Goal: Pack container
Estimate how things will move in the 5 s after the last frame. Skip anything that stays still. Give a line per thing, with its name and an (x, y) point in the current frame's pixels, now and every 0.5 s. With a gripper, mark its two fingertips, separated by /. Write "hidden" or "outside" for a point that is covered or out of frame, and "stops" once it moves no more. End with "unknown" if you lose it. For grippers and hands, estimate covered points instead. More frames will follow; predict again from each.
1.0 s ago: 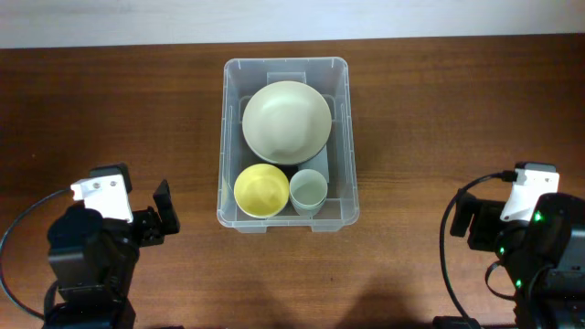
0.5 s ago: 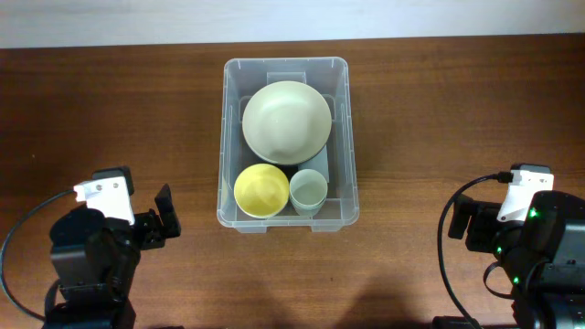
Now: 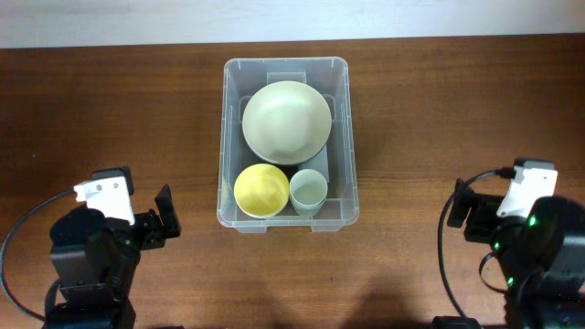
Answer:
robot's left gripper: (109, 196)/(167, 188) (110, 197)/(167, 189) (110, 197)/(167, 189) (110, 197)/(167, 189) (110, 197)/(167, 189) (110, 197)/(167, 189) (110, 197)/(167, 189) (119, 207)/(176, 203) (136, 206)/(189, 203) stops
robot's right gripper: (459, 182)/(518, 189) (437, 200)/(491, 203) (430, 188)/(484, 187) (409, 202)/(458, 197) stops

